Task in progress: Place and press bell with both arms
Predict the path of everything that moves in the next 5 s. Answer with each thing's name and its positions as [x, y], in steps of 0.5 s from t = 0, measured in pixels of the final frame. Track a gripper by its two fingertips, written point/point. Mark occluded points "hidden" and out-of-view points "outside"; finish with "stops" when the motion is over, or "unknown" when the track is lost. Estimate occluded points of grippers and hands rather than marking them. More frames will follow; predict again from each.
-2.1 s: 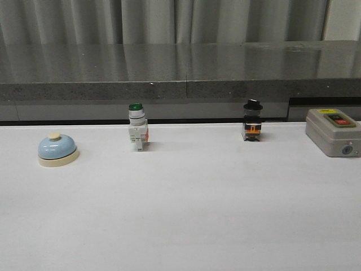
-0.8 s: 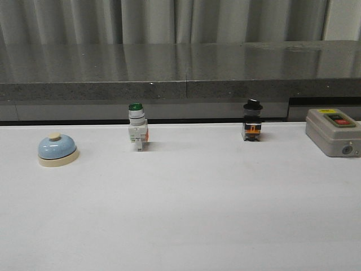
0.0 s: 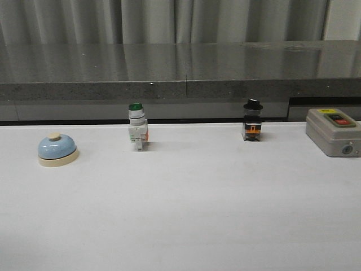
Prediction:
blue bell with cream base: [58, 150] [58, 150] [58, 150] [58, 150] [58, 150] [57, 150] [51, 145] [45, 117] [88, 105] [156, 142] [193, 163]
robot's left gripper: outside outside outside/[27, 76] [29, 114]/[68, 115] [39, 143]/[75, 145] [41, 157]/[77, 160] [45, 158]/[71, 160] [19, 118]/[49, 119] [84, 104]/[113, 109] [158, 149]/[186, 161] [184, 166]/[212, 179]

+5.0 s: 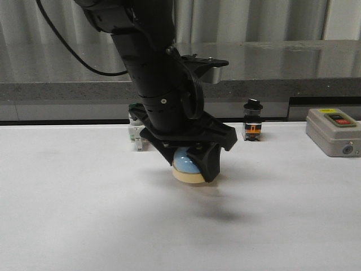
blue bell with cream base: [193, 163] [195, 168] [195, 176] stops
robot's left gripper: [184, 166]/[212, 179] [184, 166]/[213, 179] [181, 167]/[214, 182] [183, 148]/[217, 162] [138, 76]/[172, 83] [16, 59]/[52, 61] outside outside stops

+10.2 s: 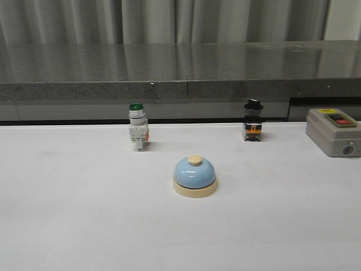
robot's right gripper: outside outside outside [249, 96]/[249, 96] [195, 146]/[195, 146] [192, 160]/[193, 160] [251, 48]/[251, 48] outside stops

